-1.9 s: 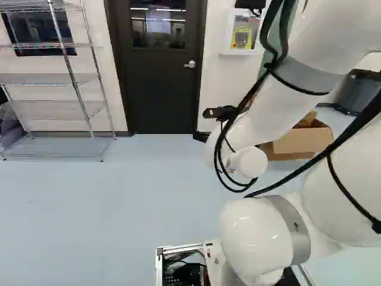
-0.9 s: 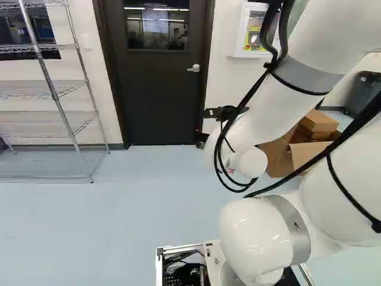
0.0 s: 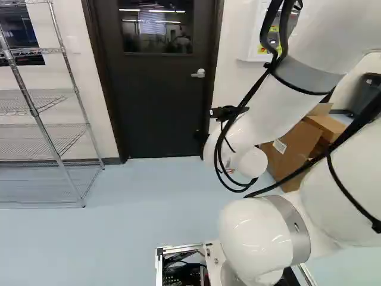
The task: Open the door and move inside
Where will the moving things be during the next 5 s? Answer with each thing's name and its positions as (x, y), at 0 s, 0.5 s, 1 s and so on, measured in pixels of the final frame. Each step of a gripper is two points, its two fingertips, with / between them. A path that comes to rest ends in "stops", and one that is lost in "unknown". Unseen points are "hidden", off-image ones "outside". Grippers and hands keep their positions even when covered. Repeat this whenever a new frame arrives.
dark door with window: (158, 71) (156, 74) (152, 78) (151, 81) (152, 84) (152, 87) stops
robot's right gripper: (197, 130)/(223, 128) (197, 130)/(223, 128) (197, 130)/(223, 128) (197, 130)/(223, 128) (197, 130)/(223, 128) (197, 130)/(223, 128) (196, 127)/(222, 126) (196, 118)/(221, 117) (195, 110)/(221, 109) (195, 102)/(221, 101) (195, 93)/(220, 93)

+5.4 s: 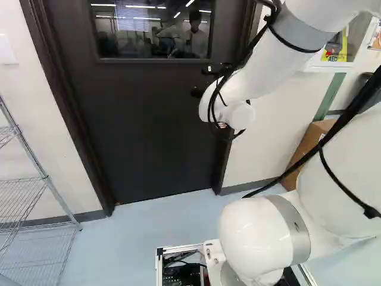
robot's right gripper: (195, 87)/(220, 87) (194, 82)/(219, 83) (192, 81)/(217, 81) (190, 79)/(213, 79) (188, 85)/(211, 85) (188, 91)/(210, 91) (188, 98)/(210, 97) (187, 104)/(209, 103) (188, 105)/(210, 104) (190, 101)/(213, 100) (191, 95)/(215, 94)

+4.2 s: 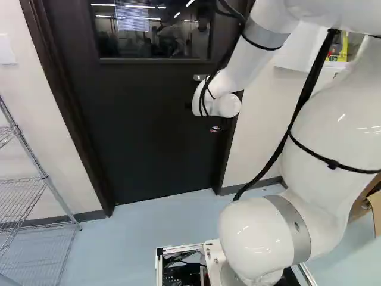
robot's right gripper: (189, 104)/(212, 103) (190, 99)/(214, 98) (191, 92)/(215, 92) (192, 85)/(216, 85) (195, 76)/(219, 77) (197, 78)/(221, 78) (197, 84)/(220, 84) (196, 90)/(219, 91) (197, 96)/(219, 97) (198, 101)/(219, 101) (198, 99)/(219, 100)

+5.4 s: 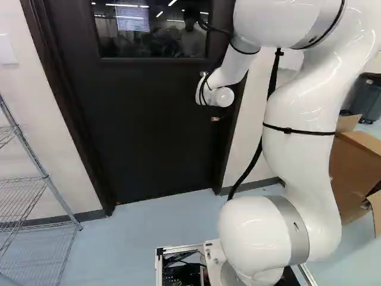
dark door with window: (151, 88) (148, 87) (146, 86) (143, 85) (139, 84) (136, 84) (134, 83) stops
robot's right gripper: (197, 97)/(217, 98) (195, 94)/(214, 95) (186, 94)/(205, 93) (178, 94)/(196, 91) (171, 93)/(188, 90) (164, 93)/(181, 89) (161, 92)/(178, 88) (160, 94)/(177, 90) (160, 95)/(177, 91) (156, 95)/(174, 90) (151, 93)/(168, 89)

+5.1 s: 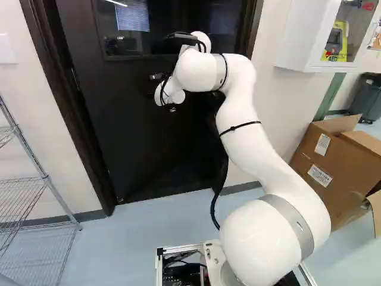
dark door with window: (132, 83) (128, 82) (125, 82) stops
robot's right gripper: (150, 93)/(167, 88) (145, 92)/(161, 87) (146, 93)/(163, 88) (150, 94)/(167, 90) (154, 96)/(172, 92) (160, 97)/(179, 94) (168, 98)/(188, 97) (173, 100)/(194, 101) (176, 100)/(198, 102) (180, 99)/(203, 100) (181, 98)/(204, 100)

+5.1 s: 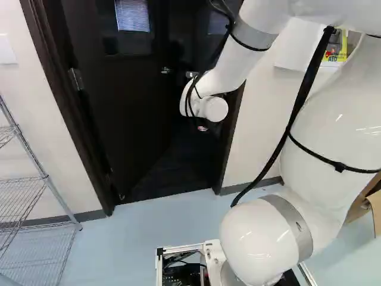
dark door with window: (122, 82) (122, 82) (122, 82) (123, 84) (123, 86) (123, 89) (123, 92) (123, 96) (123, 100) (124, 105) (125, 108)

